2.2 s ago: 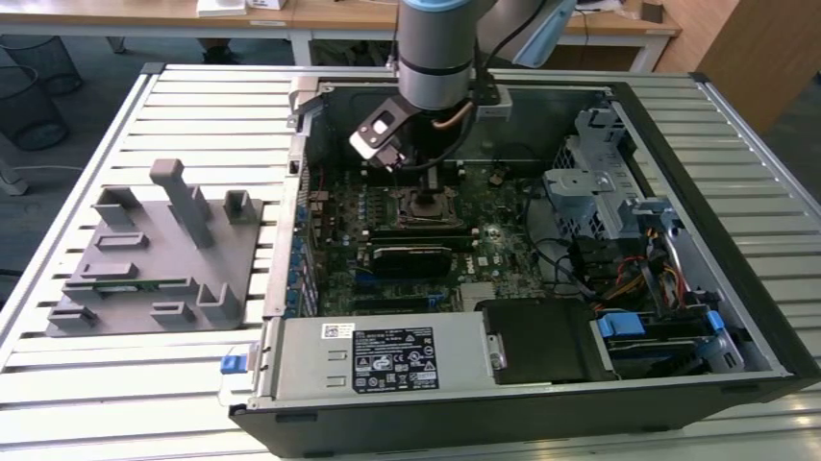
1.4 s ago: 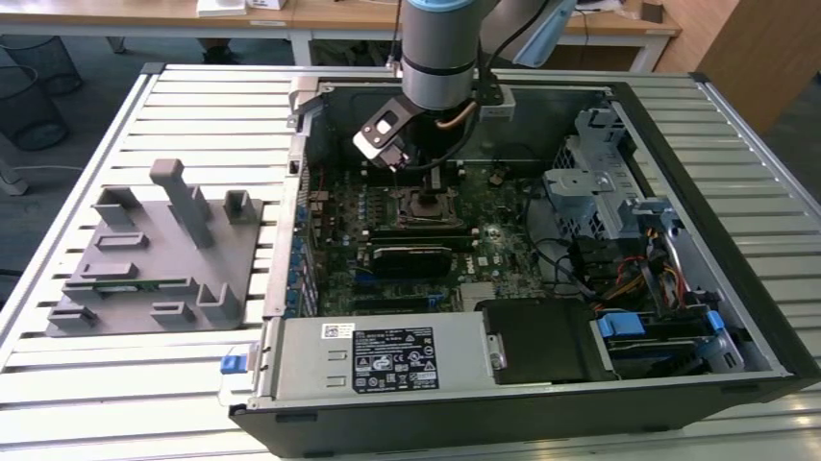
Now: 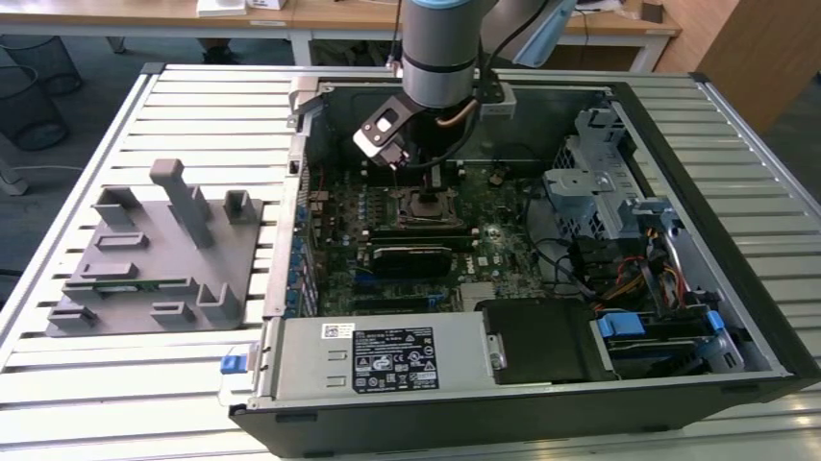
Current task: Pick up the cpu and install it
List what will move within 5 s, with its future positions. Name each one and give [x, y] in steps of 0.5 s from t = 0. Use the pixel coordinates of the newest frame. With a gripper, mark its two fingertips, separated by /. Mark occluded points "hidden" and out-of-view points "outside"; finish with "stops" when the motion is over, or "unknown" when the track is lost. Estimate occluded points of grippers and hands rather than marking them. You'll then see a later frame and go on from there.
gripper: [426, 206]/[426, 206] [426, 205]/[426, 204] [426, 204]/[426, 204] [426, 203]/[426, 202] [426, 200]/[426, 200] [427, 198]/[427, 197] [427, 195]/[427, 195] [428, 189]/[428, 189] [428, 183]/[428, 183] [429, 178]/[429, 177] [430, 172]/[430, 172]

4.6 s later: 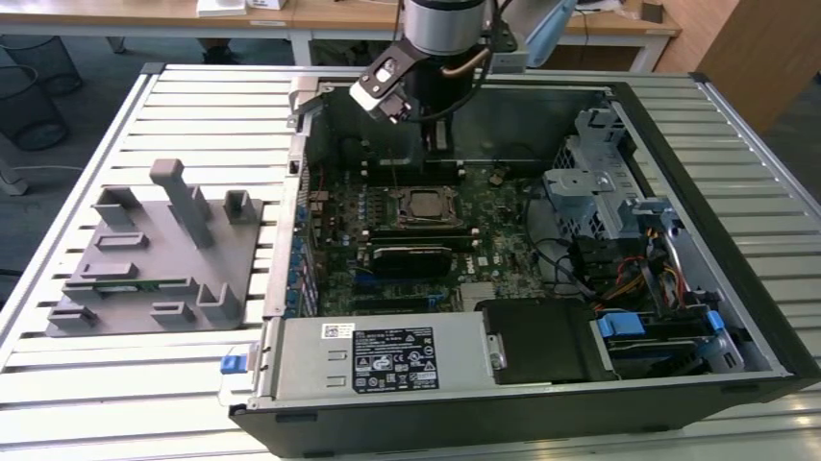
gripper: [429, 177]/[429, 177] [430, 171]/[430, 170] [431, 163]/[431, 163] [432, 156]/[432, 155] [433, 149]/[433, 148] stops

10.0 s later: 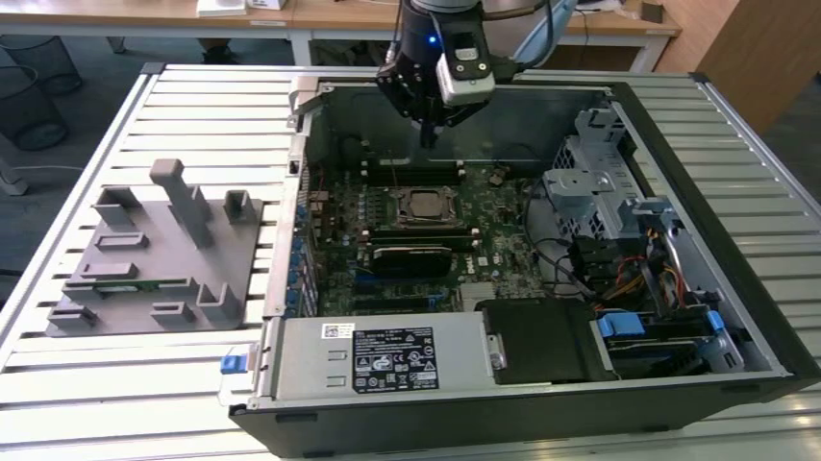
gripper: [426, 152]/[425, 152] [425, 153]/[425, 153] [424, 153]/[424, 153] [424, 153]/[424, 153] [424, 154]/[423, 154] [418, 154]/[418, 154] [412, 156]/[411, 156] [411, 158]/[410, 158] [403, 163]/[402, 163] [391, 167]/[391, 167] [386, 170]/[385, 170]

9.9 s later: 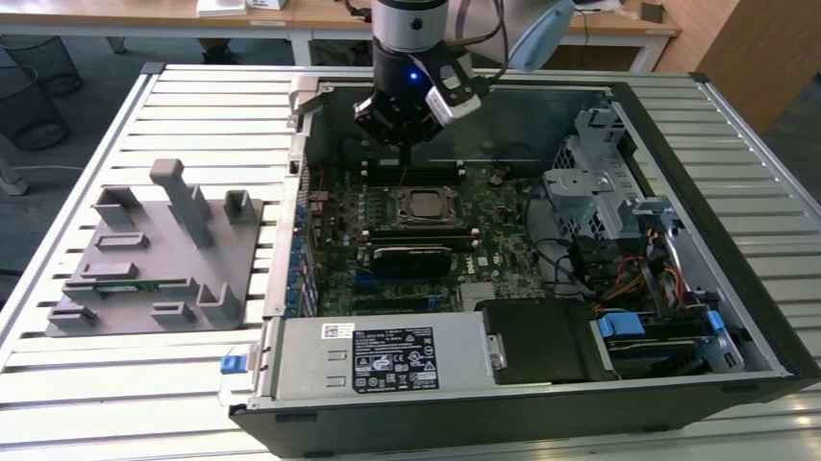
gripper: [403, 168]/[402, 168] [407, 168]/[407, 168] [409, 168]/[409, 168] [409, 167]/[409, 167] [409, 166]/[408, 166] [409, 168]/[408, 168] [412, 170]/[412, 170] [417, 171]/[417, 171] [421, 172]/[421, 173] stops

